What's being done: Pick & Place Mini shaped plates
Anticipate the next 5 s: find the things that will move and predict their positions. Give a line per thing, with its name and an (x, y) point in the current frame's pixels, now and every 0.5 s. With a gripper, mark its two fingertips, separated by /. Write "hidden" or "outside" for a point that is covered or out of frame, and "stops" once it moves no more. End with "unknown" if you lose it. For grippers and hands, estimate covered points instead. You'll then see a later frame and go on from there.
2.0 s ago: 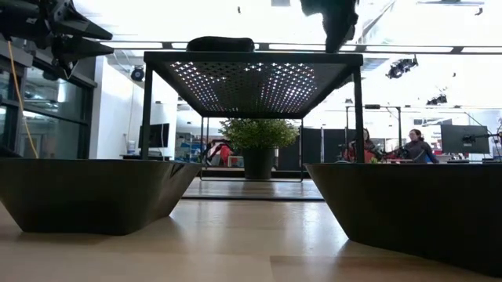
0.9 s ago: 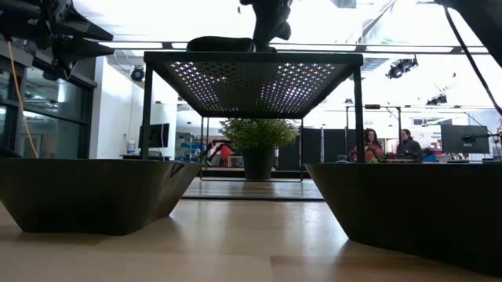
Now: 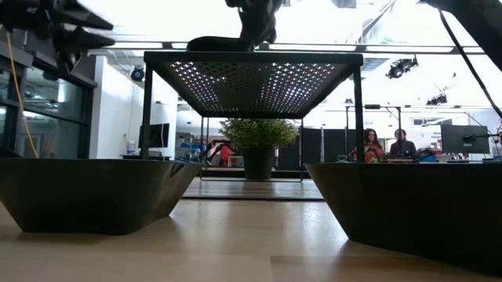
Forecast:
small dark shaped plate: (240, 56) (237, 49) (235, 39) (225, 37) hidden hidden hidden hidden hidden hidden hidden
robot's left gripper: (116, 41)/(114, 28) outside (166, 6)/outside (175, 35)/(188, 16) (192, 46)/(203, 26) (193, 55)/(206, 36) (193, 61)/(207, 43) (199, 62)/(210, 48) (204, 60)/(211, 51) (207, 56)/(208, 56) (208, 56)/(208, 56)
robot's right gripper: (238, 56)/(238, 56) (242, 51)/(242, 51) (244, 30)/(244, 30) (225, 44)/(225, 44) (231, 50)/(231, 50) (231, 56)/(231, 56) (229, 59)/(229, 59) (229, 60)/(229, 60) (228, 60)/(228, 60) (229, 60)/(229, 60) (231, 62)/(227, 56)

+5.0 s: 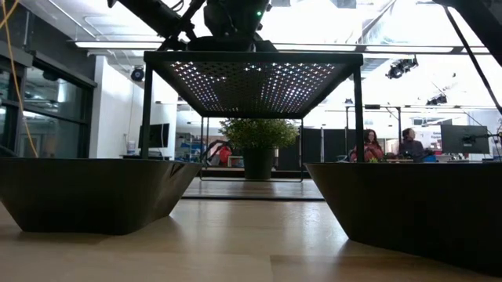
small dark shaped plate: hidden (217, 45) (217, 45) (217, 44) (221, 45) (228, 48) (231, 51) hidden hidden hidden hidden
robot's left gripper: (208, 56)/(208, 56) (208, 55)/(208, 55) (206, 57)/(206, 57) (207, 57)/(207, 57) (204, 51)/(204, 51) (218, 55)/(218, 55) (213, 63)/(213, 63) (221, 74)/(221, 74) (221, 82)/(221, 82) (219, 83)/(222, 81) (217, 85)/(223, 81)
robot's right gripper: (231, 62)/(227, 56) (228, 56)/(220, 42) (251, 9)/outside outside (347, 2)/(348, 3) (337, 45)/(340, 46) (348, 69)/(351, 69) (352, 74)/(356, 75) stops

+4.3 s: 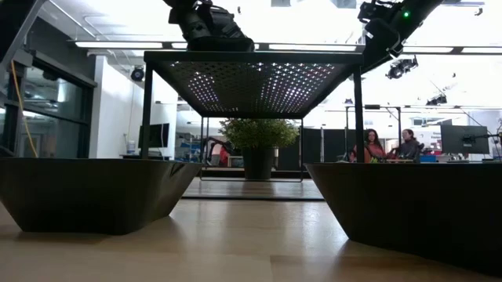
robot's left gripper: (220, 83)/(221, 82) (218, 83)/(223, 80) (215, 88)/(225, 80) (206, 74)/(217, 66) (198, 51)/(205, 42) (200, 40)/(205, 30) (189, 38)/(192, 25) (165, 35)/(166, 19) (158, 32)/(156, 15) (154, 23)/(150, 5) (151, 19)/(147, 0)
robot's right gripper: (352, 74)/(356, 75) (352, 75)/(356, 75) (354, 76)/(358, 77) (363, 73)/(367, 74) (383, 84)/(388, 87) (403, 95)/(410, 100) (424, 102)/(436, 108) (452, 146)/(471, 149) (447, 145)/(468, 149) (437, 146)/(454, 155) (461, 167)/(474, 171)

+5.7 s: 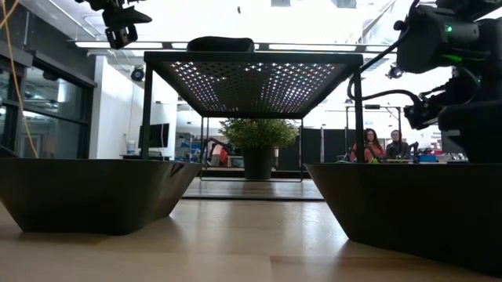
small black leaf-shaped plate: hidden hidden (491, 138) (451, 85) (401, 39) (329, 45) (273, 42) (260, 41) (247, 39) (235, 44) (230, 47)
robot's left gripper: (150, 18)/outside (150, 18)/outside (150, 18)/outside (152, 21)/(150, 2) (156, 32)/(157, 15) (182, 18)/outside (207, 19)/(210, 1) (221, 22)/(225, 6) (217, 36)/(222, 20) (201, 27)/(209, 14) (207, 40)/(216, 28)
robot's right gripper: (487, 195)/(489, 192) outside (500, 122)/(500, 122) (435, 53)/(435, 53) (403, 19)/(403, 19) (345, 49)/(345, 49) (286, 45)/(286, 45) (264, 31)/(264, 31) (261, 34)/(261, 34) (264, 56)/(264, 56) (257, 49)/(257, 49)

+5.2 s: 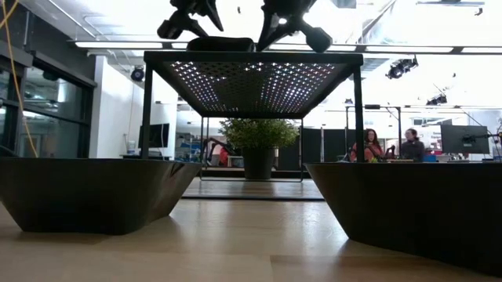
small black leaf-shaped plate: (230, 47) (230, 47) (228, 46) (227, 45) (227, 42) (214, 25) (209, 19) (209, 18) (199, 18) (198, 19) (213, 20)
robot's left gripper: (211, 41)/(220, 31) (215, 53)/(224, 43) (217, 50)/(223, 43) (219, 47)/(220, 46) (222, 44)/(222, 44) (199, 35)/(199, 35) (187, 24)/(187, 24) (188, 27)/(188, 27) (189, 23)/(189, 23) (177, 28)/(177, 28) (187, 26)/(187, 26)
robot's right gripper: (258, 51)/(257, 51) (257, 52)/(257, 52) (253, 49)/(253, 49) (252, 48)/(252, 48) (257, 38)/(250, 27) (298, 6)/outside (331, 18)/(331, 12) (352, 36)/(354, 34) (367, 48)/(371, 46) (382, 54)/(388, 54) (393, 66)/(397, 65)

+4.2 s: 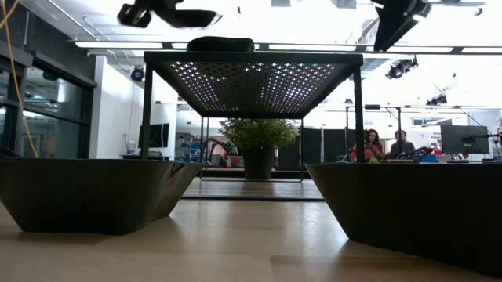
small black leaf-shaped plate: (190, 19) (205, 20) (221, 21) (224, 15) (220, 18) (215, 30) (209, 20) (204, 7) (209, 29) (220, 29) (221, 30)
robot's left gripper: (177, 26)/(177, 26) (183, 28)/(183, 28) (193, 36)/(193, 36) (204, 23)/(204, 23) (202, 18)/(202, 18) (203, 30)/(203, 30) (181, 19)/(181, 19) (193, 18)/(193, 18) (199, 53)/(199, 53) (223, 34)/(223, 34) (226, 36)/(226, 36)
robot's right gripper: (376, 52)/(383, 51) (389, 60)/(393, 59) (395, 69)/(396, 69) (387, 59)/(387, 60) (387, 56)/(387, 58) (387, 55)/(387, 59) (389, 54)/(388, 59) (389, 54)/(388, 59) (389, 54)/(388, 59) (390, 55)/(389, 60) (392, 59)/(391, 64)

